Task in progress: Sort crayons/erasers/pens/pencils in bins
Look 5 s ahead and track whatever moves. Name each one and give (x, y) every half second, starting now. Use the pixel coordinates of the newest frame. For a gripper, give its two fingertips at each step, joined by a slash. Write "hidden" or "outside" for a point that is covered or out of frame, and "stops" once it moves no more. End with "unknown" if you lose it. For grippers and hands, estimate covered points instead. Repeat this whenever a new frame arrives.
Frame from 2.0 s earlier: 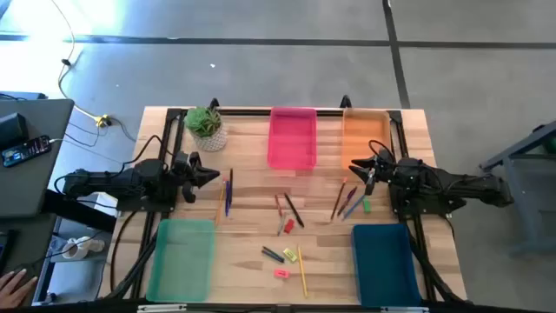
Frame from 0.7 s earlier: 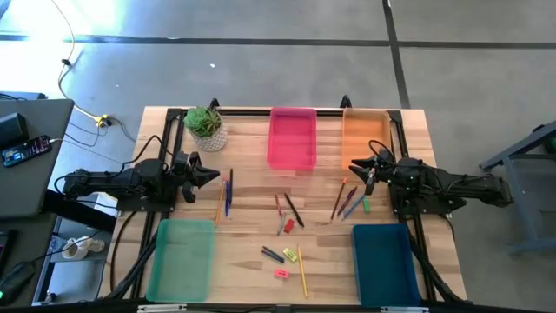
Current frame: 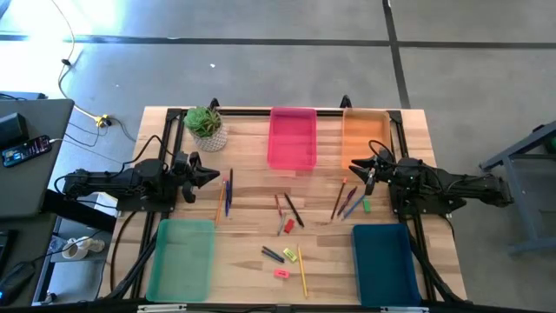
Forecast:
robot's left gripper: (220, 174)/(220, 175) (220, 174)/(220, 175) (220, 174)/(220, 175) (220, 174)/(220, 175) (220, 174)/(220, 174) (220, 172)/(220, 174) (212, 154)/(212, 157) (208, 147)/(210, 150) (210, 167)/(213, 168) (212, 187)/(215, 188) (215, 192)/(219, 194)

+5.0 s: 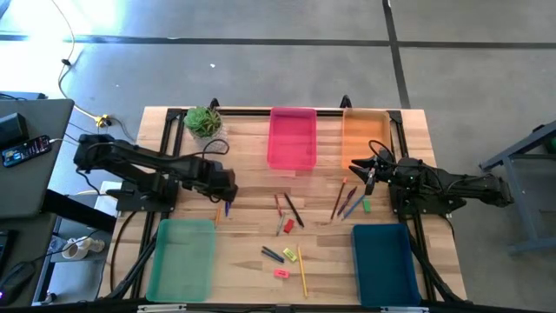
orange pencil: (221, 203) (221, 203) (221, 203) (221, 203) (221, 202) (220, 199) (216, 196) (207, 210) (196, 236) (187, 256) (188, 256)
black pen: (230, 187) (230, 187) (231, 187) (231, 187) (238, 189) (242, 190) stops
robot's left gripper: (215, 192)/(219, 194) (218, 194)/(221, 195) (219, 195)/(222, 197) (219, 195)/(222, 196) (220, 194)/(220, 194) (219, 187)/(220, 187) (219, 182)/(219, 182) (208, 212)/(208, 212) (191, 241)/(191, 242) (193, 252)/(194, 252) (192, 250)/(194, 250)

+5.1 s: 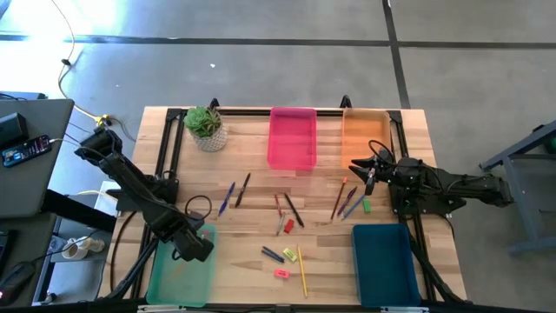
robot's left gripper: (192, 249)/(193, 250) (191, 251)/(195, 253) (205, 248)/(208, 250) (226, 205)/(228, 207) (235, 177)/(238, 178) (238, 159)/(241, 161) stops
robot's right gripper: (348, 166)/(351, 162) (348, 166)/(351, 161) (349, 164)/(350, 161) (349, 160)/(350, 161) (353, 154)/(352, 154) (353, 155)/(354, 156) (345, 170)/(349, 170) (343, 179)/(349, 179) (343, 182)/(349, 183) stops

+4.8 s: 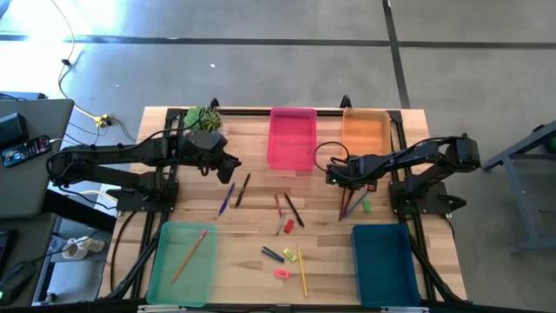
dark pencil with orange cap: (342, 200) (338, 199) (334, 194) (339, 170) (350, 149) (346, 141) (332, 138) (312, 139) (289, 145) (274, 152) (271, 153)
robot's left gripper: (239, 161)/(241, 164) (239, 161)/(241, 164) (238, 161)/(241, 164) (238, 159)/(240, 163) (235, 152)/(238, 155) (235, 152)/(238, 155) (236, 157)/(239, 160) (244, 156)/(247, 160) (254, 153)/(255, 160) (266, 161)/(266, 169) (275, 155)/(275, 163)
robot's right gripper: (345, 184)/(346, 184) (339, 181)/(340, 181) (333, 174)/(333, 174) (336, 146)/(337, 146) (347, 124)/(348, 124) (334, 120)/(335, 120) (320, 122)/(321, 121) (304, 122)/(304, 121) (282, 126)/(282, 125) (269, 135)/(269, 134) (267, 136)/(267, 136)

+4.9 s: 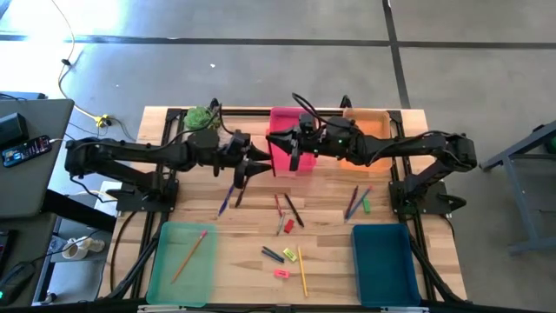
dark pencil with orange cap: (271, 154) (270, 151) (270, 152) (266, 156) (248, 160) (223, 185) (208, 211) (192, 237) (186, 246) (186, 252) (187, 254)
robot's left gripper: (274, 158)/(273, 166) (276, 151)/(277, 156) (276, 154)/(276, 155) (270, 159)/(270, 159) (251, 166)/(251, 167) (222, 190)/(222, 191) (205, 222)/(206, 223) (190, 247)/(190, 247) (181, 255)/(182, 256) (178, 258)/(183, 262) (184, 262)/(188, 265)
robot's right gripper: (267, 136)/(267, 136) (267, 136)/(267, 135) (267, 136)/(267, 135) (267, 145)/(269, 138) (268, 152)/(270, 143) (268, 163)/(270, 155) (273, 177)/(274, 167) (288, 193)/(286, 183) (293, 220)/(288, 209) (296, 231)/(290, 222) (295, 231)/(288, 224)

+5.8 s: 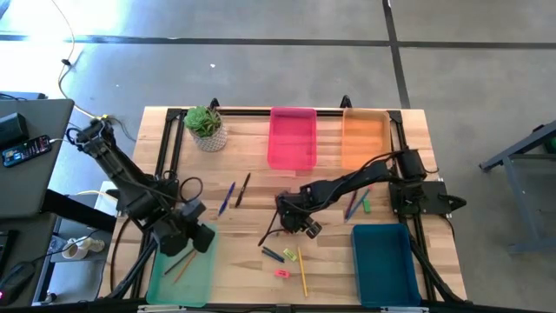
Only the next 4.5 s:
red eraser: (288, 226) (288, 227) (288, 227) (287, 221) (283, 193) (288, 156) (294, 143) (296, 151) (296, 154) (295, 157)
robot's left gripper: (210, 234)/(214, 237) (218, 224)/(221, 226) (218, 222)/(221, 224) (222, 210)/(225, 212) (226, 198)/(229, 201) (227, 186)/(232, 190) (226, 185)/(232, 191) (222, 199)/(229, 203) stops
robot's right gripper: (293, 227)/(286, 220) (295, 227)/(290, 222) (297, 227)/(295, 224) (297, 222)/(295, 219) (286, 194)/(285, 191) (285, 156)/(286, 153) (295, 148)/(297, 146) (299, 154)/(300, 151) (299, 156)/(301, 153) (298, 159)/(301, 152)

